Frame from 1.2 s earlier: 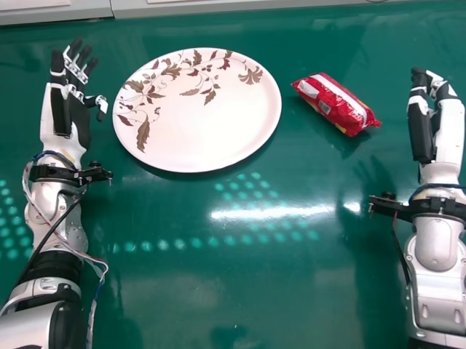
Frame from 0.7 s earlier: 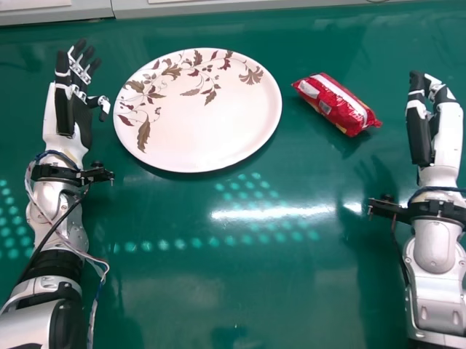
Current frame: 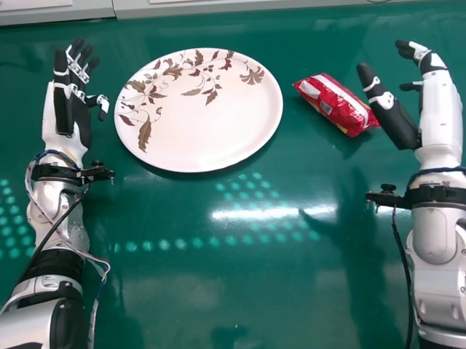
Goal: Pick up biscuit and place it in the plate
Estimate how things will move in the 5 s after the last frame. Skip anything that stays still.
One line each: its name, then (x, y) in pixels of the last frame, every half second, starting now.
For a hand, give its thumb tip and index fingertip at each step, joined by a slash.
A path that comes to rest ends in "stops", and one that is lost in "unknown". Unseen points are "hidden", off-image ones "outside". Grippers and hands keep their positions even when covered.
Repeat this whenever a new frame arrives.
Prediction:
red biscuit packet: (337, 104) (337, 104) (337, 104) (337, 104) (338, 103) (340, 99) (342, 95) (344, 97) (346, 59) (334, 17) (263, 11)
left robot hand: (60, 51)/(80, 39) (63, 52)/(84, 40) (64, 51)/(84, 40) (64, 51)/(84, 40) (62, 50)/(83, 38) (59, 49)/(80, 37) (55, 47)/(78, 35) stops
right robot hand: (362, 66)/(398, 44) (335, 76)/(372, 54) (321, 92)/(357, 72) (312, 108)/(348, 84) (315, 113)/(348, 88) (325, 113)/(354, 88) (336, 113)/(361, 88) (340, 115)/(365, 88) (335, 77)/(367, 47) (316, 36)/(355, 5) (248, 31)/(284, 6)

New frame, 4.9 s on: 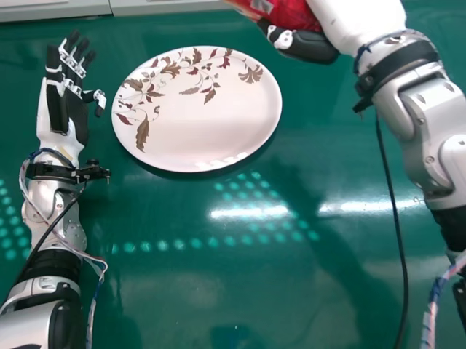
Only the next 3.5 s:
red biscuit packet: (280, 2) (197, 44) (205, 61) (212, 61) (205, 77) (200, 89) stops
left robot hand: (52, 47)/(76, 33) (55, 42)/(79, 28) (59, 42)/(82, 27) (58, 42)/(79, 26) (57, 42)/(78, 25) (59, 42)/(82, 25) (62, 43)/(84, 27) (65, 45)/(86, 31)
right robot hand: (261, 23)/(300, 0) (198, 66)/(218, 31) (208, 80)/(225, 47) (215, 80)/(232, 48) (222, 81)/(237, 31) (237, 68)/(257, 9) (302, 54)/(317, 13) (399, 48)/(399, 34)

